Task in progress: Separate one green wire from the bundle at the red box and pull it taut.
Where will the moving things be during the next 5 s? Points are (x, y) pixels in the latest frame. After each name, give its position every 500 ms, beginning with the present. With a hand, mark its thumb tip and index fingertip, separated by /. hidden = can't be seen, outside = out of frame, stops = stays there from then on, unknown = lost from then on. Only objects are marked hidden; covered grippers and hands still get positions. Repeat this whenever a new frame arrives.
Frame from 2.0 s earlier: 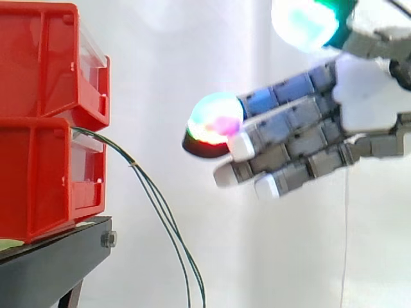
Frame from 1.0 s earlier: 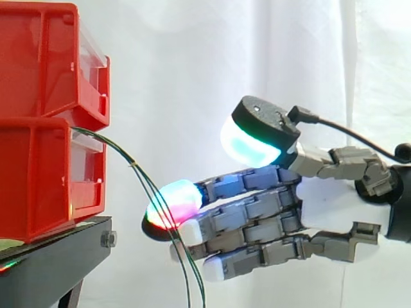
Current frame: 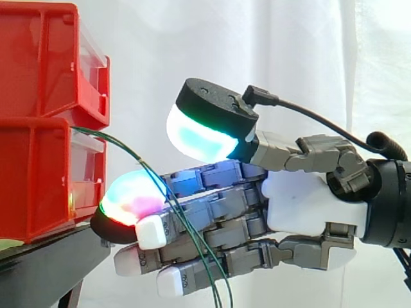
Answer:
green wire: (173, 196) (200, 186) (205, 177) (217, 171) (228, 164) (231, 162) (221, 165) (211, 169) (210, 173) (209, 172) (205, 171)
green wire: (168, 200) (197, 187) (204, 180) (214, 173) (225, 167) (228, 164) (219, 167) (209, 170) (208, 174) (207, 173) (203, 173)
green wire with yellow tie: (167, 201) (196, 188) (202, 180) (212, 173) (223, 165) (225, 163) (216, 166) (207, 170) (207, 174) (206, 174) (200, 174)
five-fingered robot hand: (187, 145)/(130, 182) (180, 127)/(138, 157) (173, 121)/(145, 152) (170, 116)/(146, 143) (167, 111)/(146, 134) (167, 112)/(148, 132) (169, 123)/(152, 138) (171, 133)/(155, 144) (173, 122)/(157, 148) (169, 132)/(157, 148) (175, 146)/(156, 150)

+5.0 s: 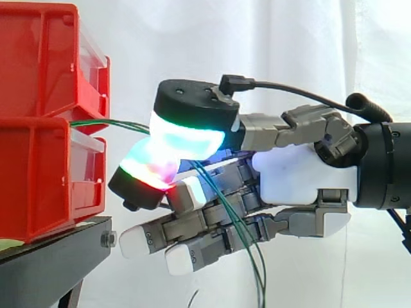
green wire: (205, 171) (205, 170) (204, 165) (224, 158) (225, 171) (224, 167) (235, 168) (250, 158) (258, 142) (252, 153) (245, 169)
green wire: (203, 173) (203, 171) (202, 165) (213, 162) (219, 156) (220, 156) (223, 153) (246, 147) (277, 144) (265, 150) (244, 159)
green wire with yellow tie: (200, 174) (202, 172) (200, 166) (194, 166) (198, 168) (199, 167) (208, 166) (225, 157) (242, 150) (236, 153) (225, 162)
five-fingered robot hand: (175, 146)/(156, 150) (169, 117)/(150, 145) (165, 118)/(147, 133) (169, 110)/(145, 124) (164, 86)/(146, 122) (162, 107)/(148, 122) (166, 107)/(154, 123) (172, 95)/(166, 112) (176, 76)/(172, 98) (178, 88)/(174, 106) (181, 107)/(177, 122)

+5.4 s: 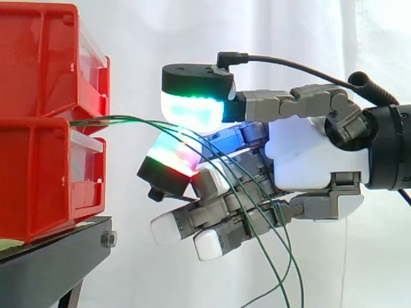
green wire: (240, 182) (237, 175) (227, 165) (223, 162) (223, 161) (224, 159) (251, 155) (259, 148) (244, 169) (242, 156) (244, 156)
green wire: (227, 166) (227, 164) (223, 164) (222, 164) (222, 163) (223, 161) (256, 151) (176, 162) (170, 189) (167, 192) (167, 193)
green wire with yellow tie: (216, 169) (215, 168) (214, 168) (213, 168) (203, 171) (191, 174) (189, 173) (173, 188) (172, 194) (166, 193) (166, 194)
five-fingered robot hand: (184, 121)/(180, 134) (185, 120)/(178, 134) (185, 116)/(177, 133) (186, 119)/(178, 133) (186, 120)/(178, 133) (187, 120)/(178, 132) (201, 105)/(191, 116) (227, 119)/(218, 130) (238, 159)/(230, 169) (234, 143)/(223, 154) (238, 144)/(225, 154)

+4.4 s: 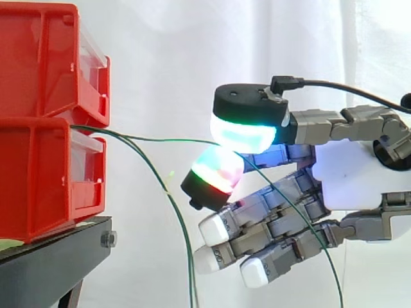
green wire: (241, 157) (243, 156) (245, 155) (246, 154) (247, 152) (249, 150) (252, 148) (253, 146) (254, 144) (256, 143) (258, 141)
green wire: (167, 192) (167, 193) (166, 192) (166, 191) (162, 192) (160, 191) (158, 191) (156, 192) (154, 193) (153, 193) (151, 193)
green wire with yellow tie: (166, 193) (166, 194) (164, 194) (162, 193) (160, 193) (157, 193) (155, 193) (152, 194) (149, 194) (147, 194) (145, 194)
five-fingered robot hand: (234, 143)/(222, 154) (237, 144)/(224, 154) (240, 143)/(226, 153) (241, 142)/(226, 152) (243, 140)/(227, 150) (245, 138)/(229, 148) (248, 136)/(230, 146) (250, 135)/(231, 145) (252, 133)/(232, 143) (255, 132)/(234, 141) (257, 130)/(235, 140)

